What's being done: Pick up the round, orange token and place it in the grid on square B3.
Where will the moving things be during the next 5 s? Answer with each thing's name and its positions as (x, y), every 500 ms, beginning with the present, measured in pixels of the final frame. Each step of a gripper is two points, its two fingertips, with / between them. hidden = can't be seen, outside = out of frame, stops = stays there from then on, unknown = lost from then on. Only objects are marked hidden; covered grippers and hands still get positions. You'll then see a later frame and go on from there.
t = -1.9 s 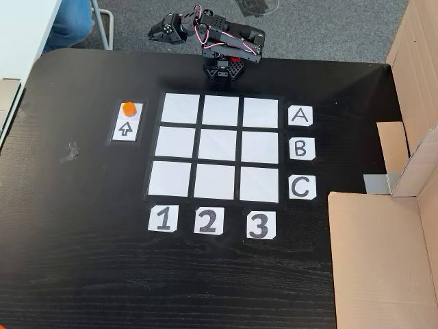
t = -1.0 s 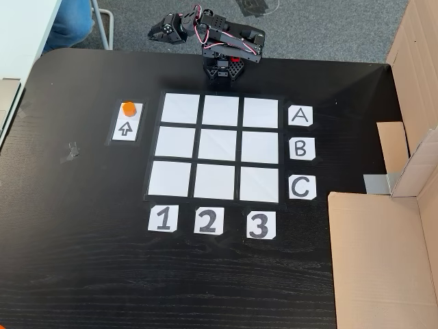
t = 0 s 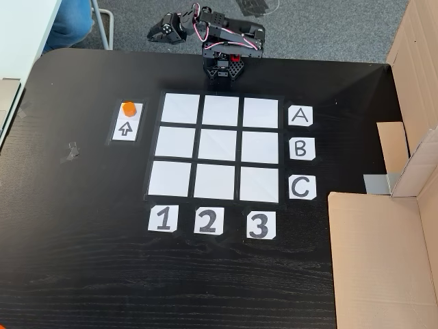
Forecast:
gripper: (147, 38)/(147, 38) (143, 39)/(134, 33) (138, 41)/(113, 33) (140, 48)/(103, 45) (128, 57)/(90, 62) (124, 71)/(93, 87) (128, 85)/(104, 109) (130, 94)/(109, 120) (134, 101)/(116, 129) (134, 106)/(118, 130) (131, 109)/(127, 115)

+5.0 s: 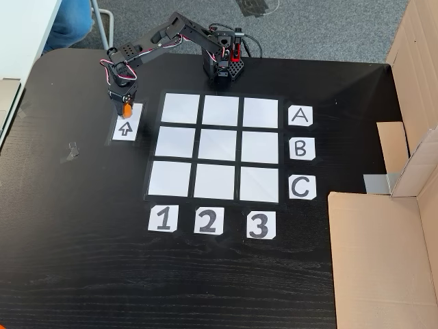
round orange token: (126, 110) (122, 97) (204, 100) (253, 111) (254, 131) (257, 135) (259, 139) stops
gripper: (131, 109)/(127, 115) (126, 99)/(122, 103) (208, 102)/(210, 105) (254, 112)/(257, 116) (257, 130)/(260, 135) (260, 135)/(263, 141) (259, 135)/(265, 149) (252, 123)/(261, 148) (209, 94)/(210, 86) (143, 59)/(134, 40) (146, 37)/(146, 36)

